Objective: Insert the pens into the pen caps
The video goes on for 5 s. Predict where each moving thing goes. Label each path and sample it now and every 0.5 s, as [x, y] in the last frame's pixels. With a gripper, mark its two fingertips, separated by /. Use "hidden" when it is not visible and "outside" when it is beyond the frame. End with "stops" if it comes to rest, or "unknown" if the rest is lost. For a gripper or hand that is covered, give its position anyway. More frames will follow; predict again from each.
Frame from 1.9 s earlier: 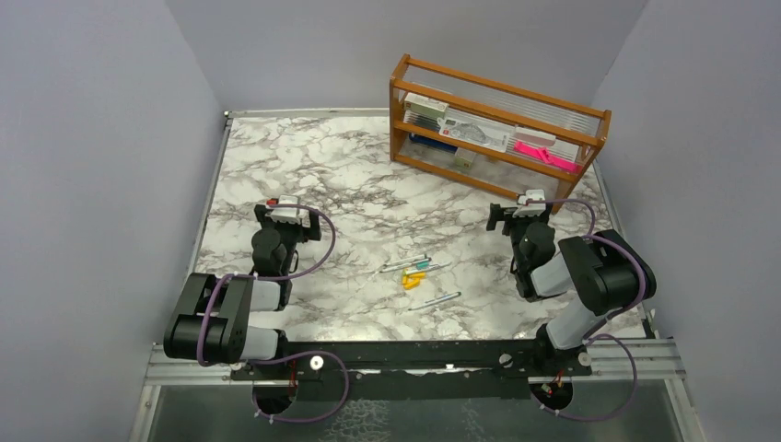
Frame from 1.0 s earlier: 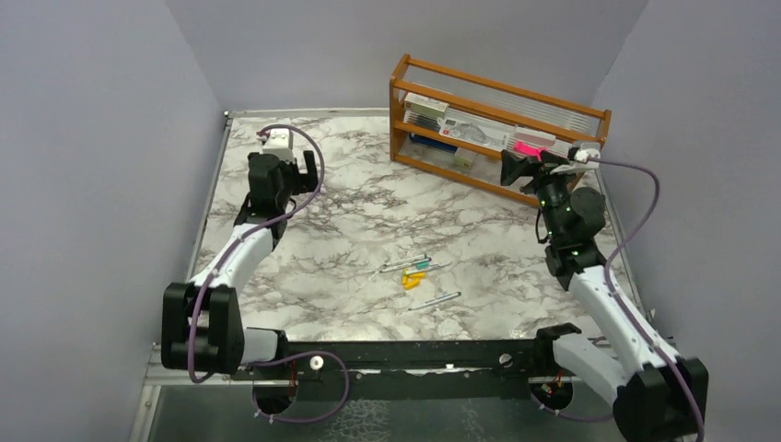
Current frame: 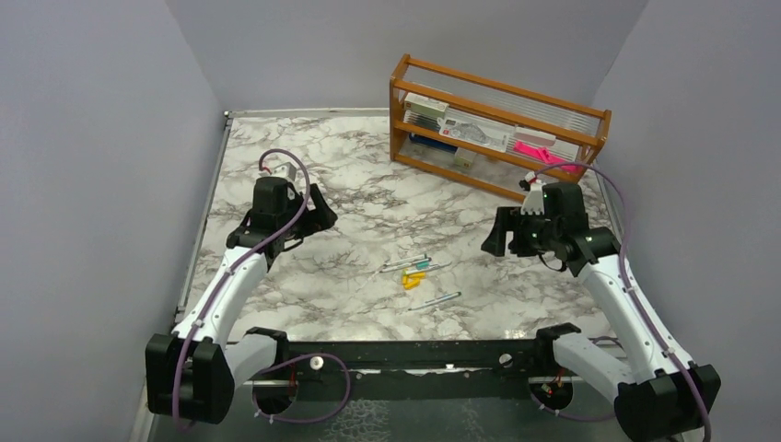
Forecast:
robot's left gripper: [310, 224]/[336, 215] [331, 213]/[359, 207] [325, 217]/[354, 212] [330, 221]/[353, 218] [322, 213]/[354, 213] [348, 220]/[376, 225] [351, 234]/[379, 241] [347, 235]/[374, 243] [350, 244]/[373, 245] [339, 234]/[360, 223] [334, 239]/[354, 227]
robot's right gripper: [482, 246]/[507, 246] [422, 251]/[444, 235] [432, 276]/[452, 256] [432, 271]/[445, 259] [411, 261]/[433, 247] [407, 280]/[427, 270] [411, 295]/[436, 286] [417, 300]/[446, 291] [415, 281]/[438, 269] [415, 284]/[428, 259] [446, 306]/[452, 282]

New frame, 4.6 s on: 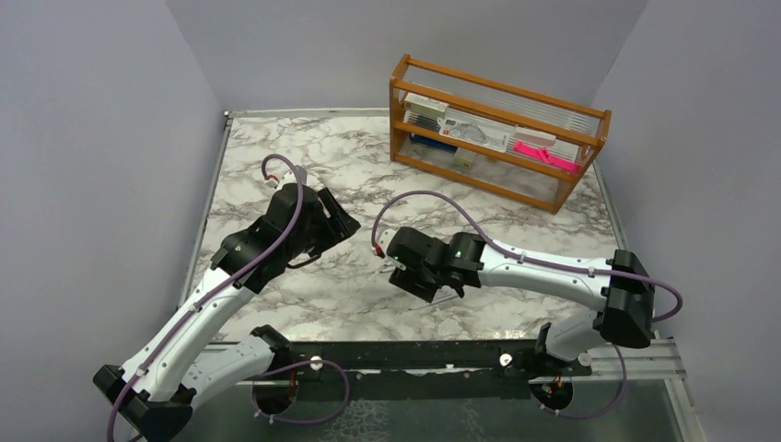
white pen with grey end: [434, 300] hidden hidden hidden hidden [381, 230] [381, 221] [384, 215] [386, 196] [389, 190] [393, 181]
robot's left gripper: [338, 236]/[358, 224] [334, 240]/[354, 228] [329, 242]/[350, 230] [323, 246]/[343, 234] [340, 230]/[361, 220] [377, 195]/[396, 194] [391, 189]/[392, 189] [397, 187]/[398, 187] [401, 171]/[401, 171] stops
robot's right gripper: [420, 286]/[432, 261] [446, 306]/[451, 282] [440, 305]/[443, 284] [438, 296]/[439, 294] [414, 260]/[415, 257] [380, 233]/[382, 231] [382, 220]/[384, 219] [379, 219]/[394, 206] [387, 222]/[390, 219] [387, 221]/[389, 220] [389, 215]/[391, 215]

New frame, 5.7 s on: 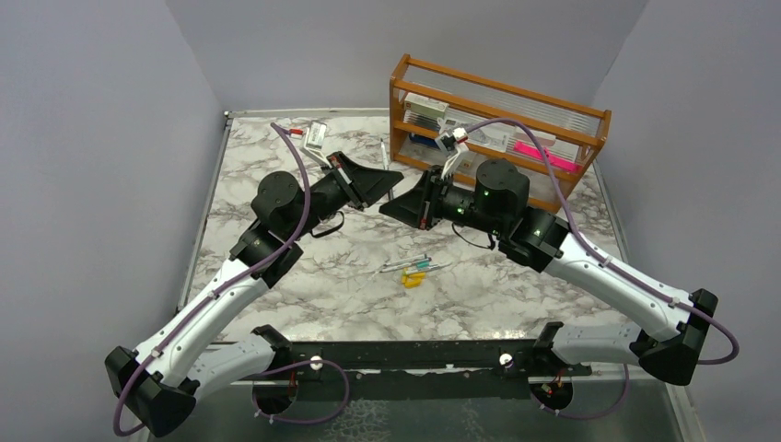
white pen with grey end: [387, 173] [388, 178] [390, 183] [391, 184] [391, 183] [389, 180] [387, 179] [386, 179] [384, 178] [392, 180] [405, 186]
yellow pen cap: [412, 284] [412, 284] [412, 284] [412, 284] [410, 284] [406, 285] [405, 286] [405, 285] [403, 284] hidden [424, 160]
robot's left gripper: [400, 173]/[401, 173] [396, 169]/[397, 169] [400, 181]/[401, 181] [400, 181]/[401, 181] [402, 179]/[403, 179] [397, 178]/[398, 178] [397, 178]/[398, 178] [394, 177]/[395, 177] [393, 177]/[394, 177] [402, 184]/[403, 183] [418, 184]/[419, 184]
robot's right gripper: [382, 208]/[383, 207] [403, 217]/[416, 213] [426, 270]/[429, 269] [422, 282]/[423, 281] [418, 283]/[419, 282] [409, 274]/[410, 273] [401, 277]/[412, 272] [398, 284]/[408, 279] [404, 285]/[406, 284] [420, 221]/[422, 221] [425, 148]/[426, 148]

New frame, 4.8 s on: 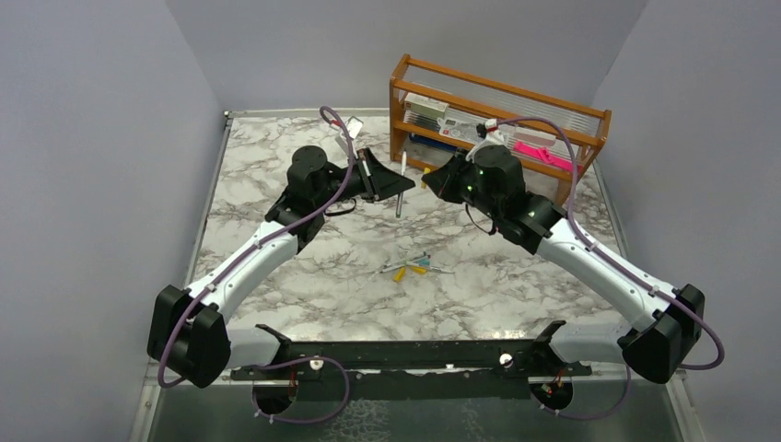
white pen with grey end: [402, 184] [409, 188] [411, 185] [413, 183] [419, 175] [424, 169] [425, 167] [425, 167] [429, 164] [442, 154] [446, 153]
yellow pen cap: [426, 177] [422, 140] [420, 139] [422, 141] [426, 142] [432, 139] hidden hidden hidden hidden hidden
robot's left gripper: [414, 182]/[414, 182] [422, 187]/[422, 187] [424, 186]/[424, 186] [425, 182]/[426, 182] [431, 173]/[431, 174] [437, 170]/[438, 170] [438, 166]/[439, 167] [439, 167]/[439, 168] [441, 164]/[442, 164] [456, 151]/[456, 152] [460, 151]/[460, 152]
robot's right gripper: [426, 176]/[428, 176] [425, 137]/[426, 137] [422, 135]/[423, 135] [424, 140]/[425, 140] [424, 146]/[425, 146] [431, 146]/[435, 145] [422, 154]/[435, 151] [418, 136]/[431, 134] [426, 131]/[429, 131] [443, 122]/[446, 122] [444, 125]/[447, 125]

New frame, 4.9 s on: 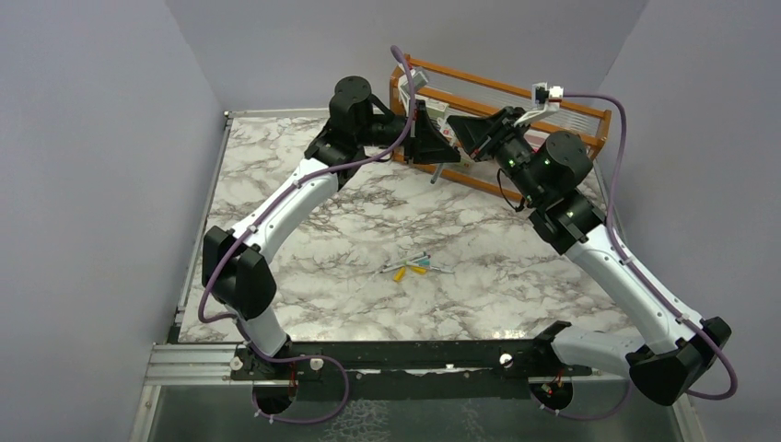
white pen with grey end: [445, 153] [448, 156] [430, 163] [372, 182] [333, 209] [335, 223] [342, 228] stops
yellow pen cap: hidden hidden [416, 140] hidden hidden hidden [343, 209] stops
robot's left gripper: [460, 151]/[460, 152] [462, 153]/[462, 154] [451, 155]/[451, 156] [369, 173]/[370, 173] [334, 213]/[335, 213] [326, 223]/[340, 223] [346, 190]/[355, 190] [373, 195]/[382, 196] stops
robot's right gripper: [445, 123]/[448, 123] [445, 127]/[447, 127] [436, 144]/[446, 145] [445, 172]/[456, 173] [432, 188]/[444, 188] [434, 211]/[447, 211] [445, 253]/[449, 253] [437, 262]/[451, 271] [434, 259]/[446, 268] stops

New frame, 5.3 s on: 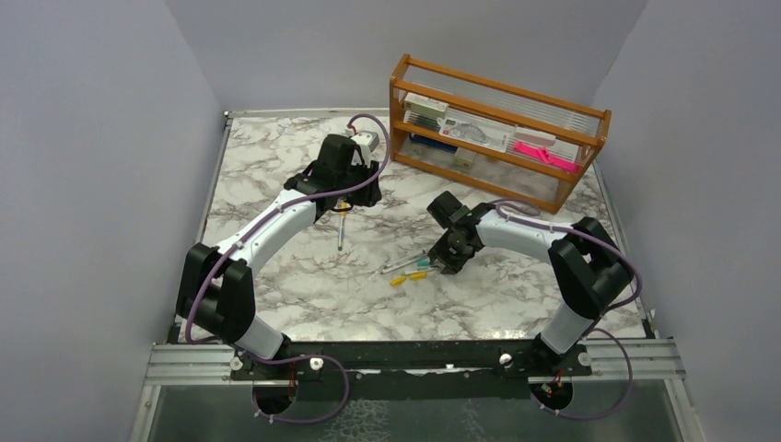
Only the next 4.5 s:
white pen: [427, 270] [431, 274] [432, 269] [424, 233] [421, 192] [416, 197] [419, 200] stops
yellow pen cap: [417, 276] [425, 289] stops
robot's left gripper: [372, 194]/[381, 196] [372, 194]/[381, 196] [376, 194]/[388, 198] [408, 198]/[420, 208] [417, 202]/[423, 212] [422, 211]/[422, 211] [424, 215]/[424, 215] [424, 214]/[424, 216] [427, 208]/[427, 208] [427, 213]/[428, 215]
robot's right gripper: [434, 263]/[443, 271] [437, 266]/[440, 268] [437, 259]/[439, 261] [430, 219]/[431, 220] [419, 187]/[421, 187] [419, 185]/[420, 185] [413, 174]/[424, 176] [415, 184]/[417, 184] [418, 191]/[420, 191] [419, 190]/[421, 190]

